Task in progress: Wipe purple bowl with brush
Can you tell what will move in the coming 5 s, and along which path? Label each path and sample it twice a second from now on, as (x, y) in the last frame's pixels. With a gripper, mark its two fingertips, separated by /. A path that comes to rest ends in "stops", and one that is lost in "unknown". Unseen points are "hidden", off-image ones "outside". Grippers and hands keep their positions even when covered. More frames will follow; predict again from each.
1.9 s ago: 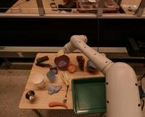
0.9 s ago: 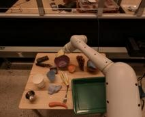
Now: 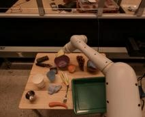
robot's right gripper: (67, 52)/(57, 56) (67, 52)/(57, 56) (64, 51)/(54, 57) (60, 51)/(50, 58) (55, 52)/(46, 61) (50, 54)/(42, 64) (48, 58)/(40, 67) (48, 61)/(41, 70) (49, 63)/(42, 71) (47, 66)/(44, 70) (45, 67)/(45, 67)

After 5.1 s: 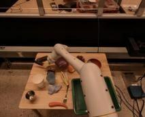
black-handled dish brush: (46, 67) (44, 63) (45, 57) (48, 56) (52, 55) (55, 55) (55, 55) (56, 54) (58, 54) (60, 53) (58, 52)
robot's right gripper: (45, 66)/(45, 66) (44, 62)/(44, 62) (45, 55)/(45, 55) (52, 52)/(52, 53) (52, 52)/(52, 53) (55, 52)/(55, 53) (56, 52)/(56, 53) (56, 51)/(55, 51) (59, 51)/(58, 52) (61, 51)/(60, 51) (58, 49)/(58, 50)

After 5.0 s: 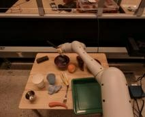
black-handled dish brush: (58, 52) (56, 53) (55, 54) (57, 55) (59, 55) (58, 53) (55, 53) (55, 54) (58, 55) (59, 53) (58, 53)
robot's right gripper: (58, 49)/(58, 50) (54, 50)/(54, 50) (55, 52)/(54, 52) (57, 52)/(57, 53) (60, 52)/(59, 52) (58, 50)/(57, 51) (55, 51)/(55, 51) (55, 52)/(55, 52) (59, 52)/(58, 53) (60, 51)/(59, 51) (58, 49)/(57, 50)

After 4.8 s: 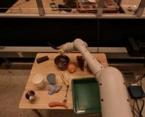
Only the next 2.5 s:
black-handled dish brush: (59, 53) (56, 54) (54, 55) (55, 56) (58, 55) (58, 54)
robot's right gripper: (59, 50)/(59, 51) (54, 48)/(54, 49) (53, 52)/(52, 53) (55, 53)/(54, 54) (59, 52)/(59, 53) (59, 51)/(59, 52)

